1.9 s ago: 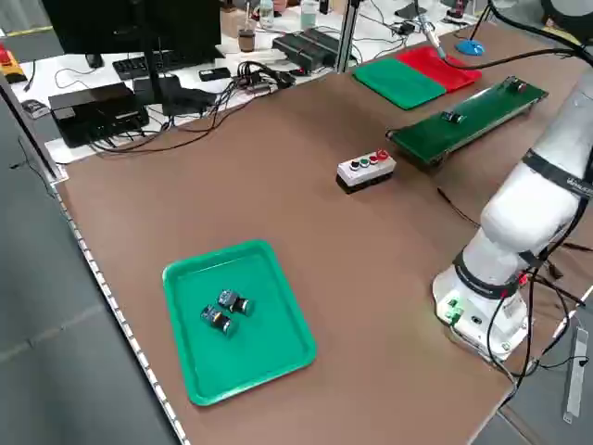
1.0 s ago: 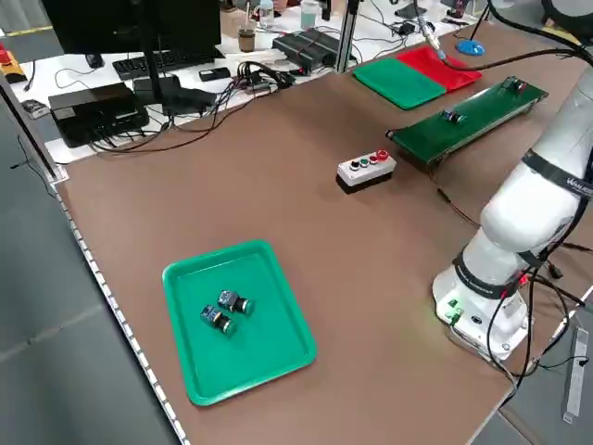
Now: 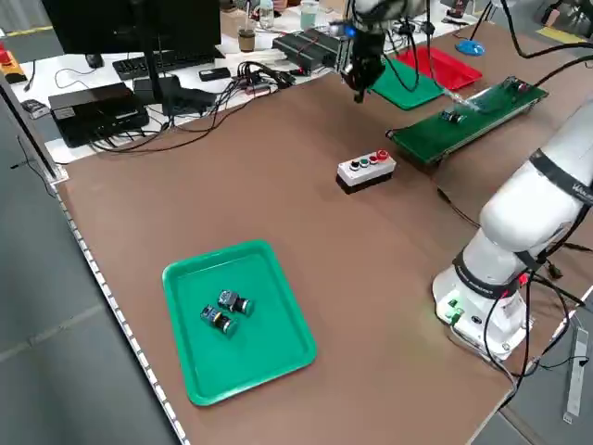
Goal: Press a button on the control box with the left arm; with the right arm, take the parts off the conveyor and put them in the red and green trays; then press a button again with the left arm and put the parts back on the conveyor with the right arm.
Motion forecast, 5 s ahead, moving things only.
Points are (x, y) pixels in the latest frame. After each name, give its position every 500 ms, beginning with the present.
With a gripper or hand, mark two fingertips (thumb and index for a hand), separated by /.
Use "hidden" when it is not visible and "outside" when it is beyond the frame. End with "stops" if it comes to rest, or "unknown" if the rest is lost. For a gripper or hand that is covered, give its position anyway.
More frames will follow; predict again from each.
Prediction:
left gripper: (357, 101)/(360, 102) (366, 125)/(370, 126) (372, 143)/(376, 144) (373, 151)/(377, 151) (373, 156)/(377, 157) (369, 140)/(373, 141) (362, 112)/(366, 113) (357, 89)/(360, 90) outside outside outside

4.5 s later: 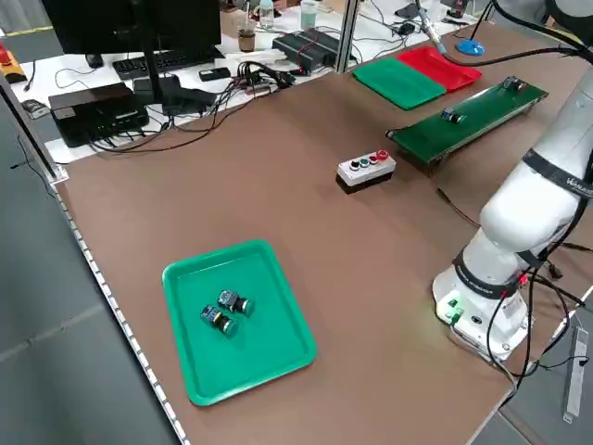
red-capped push-button part: (514, 84) (514, 84) (514, 84) (514, 84) (514, 84) (513, 85) (513, 85) (498, 75) (480, 63) (464, 54) (460, 59)
right gripper: outside outside outside (504, 85)/(512, 79) (506, 89)/(515, 83) (508, 88)/(514, 83) (509, 88)/(513, 83) (494, 78)/(498, 73) (475, 64)/(479, 60) (459, 55)/(463, 50) (455, 60)/(459, 55)

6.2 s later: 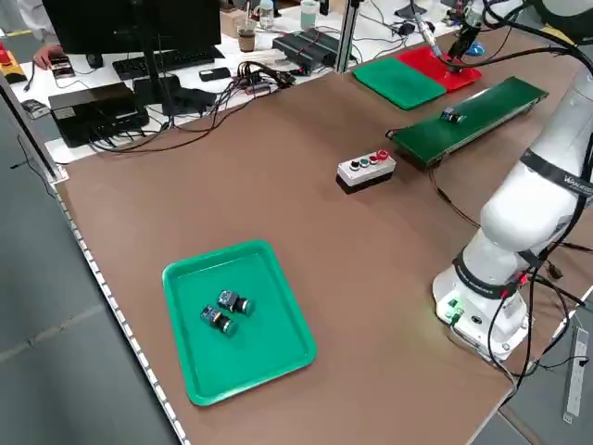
green-capped push-button part: (453, 117) (453, 117) (453, 117) (453, 117) (453, 117) (453, 117) (452, 114) (447, 97) (442, 81) (432, 77) (423, 77)
right gripper: (450, 68)/(455, 63) (450, 69)/(456, 63) (449, 70)/(458, 63) (448, 74)/(458, 66) (447, 90)/(457, 83) (446, 106)/(455, 100) (445, 115)/(453, 111) (441, 99)/(448, 94) (436, 82)/(442, 78) (426, 78)/(431, 73) (417, 78)/(422, 73)

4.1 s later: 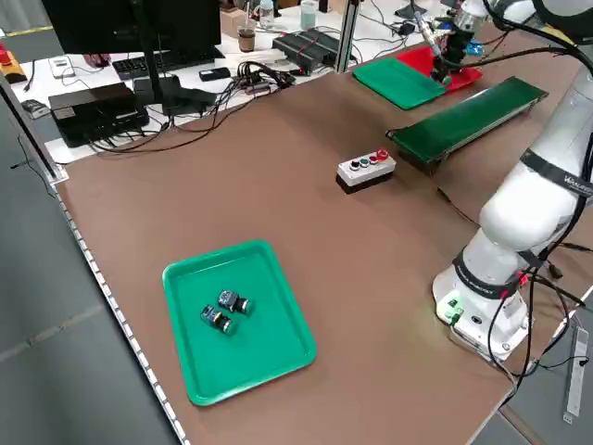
green-capped push-button part: (441, 78) (429, 77) (423, 77) (423, 81) stops
right gripper: (435, 79)/(441, 74) (424, 78)/(429, 73) (417, 78)/(422, 74) (417, 82)/(422, 77) (416, 84)/(423, 79) (417, 78)/(426, 72) (424, 58)/(433, 55) (432, 39)/(441, 38) outside outside outside

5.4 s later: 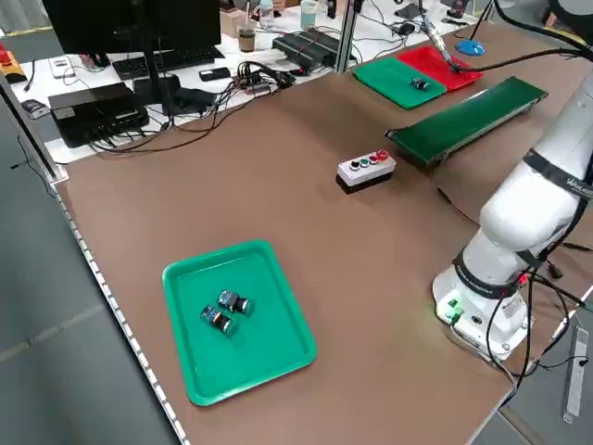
left gripper: outside outside (373, 125)/(377, 126) (370, 136)/(374, 137) (366, 151)/(370, 152) (364, 157)/(368, 158) (363, 156)/(367, 157) outside outside outside outside
right gripper: outside outside outside outside outside outside outside outside outside (478, 17)/(487, 16) (469, 32)/(477, 30)
human hand: outside outside (51, 62)/(47, 71) (51, 62)/(48, 71) (50, 62)/(48, 71) (50, 62)/(48, 71) (51, 62)/(48, 71) (52, 64)/(48, 73) (54, 68)/(48, 78) (56, 71)/(47, 83) (57, 72)/(47, 84)

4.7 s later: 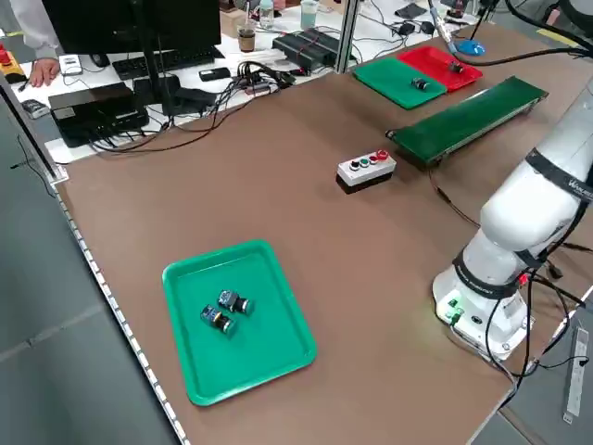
red-capped push-button part: (456, 67) (456, 67) (456, 67) (456, 67) (456, 67) (456, 67) (459, 64) (468, 55) (476, 47) (488, 47) (505, 57)
right gripper: (478, 17)/(487, 16) (462, 42)/(471, 39) (454, 57)/(462, 52) (451, 65)/(459, 60) (450, 69)/(457, 64) (451, 69)/(456, 64) (454, 65)/(459, 61) (462, 57)/(467, 53) (470, 49)/(475, 45) (481, 48)/(487, 44) (498, 58)/(504, 54)

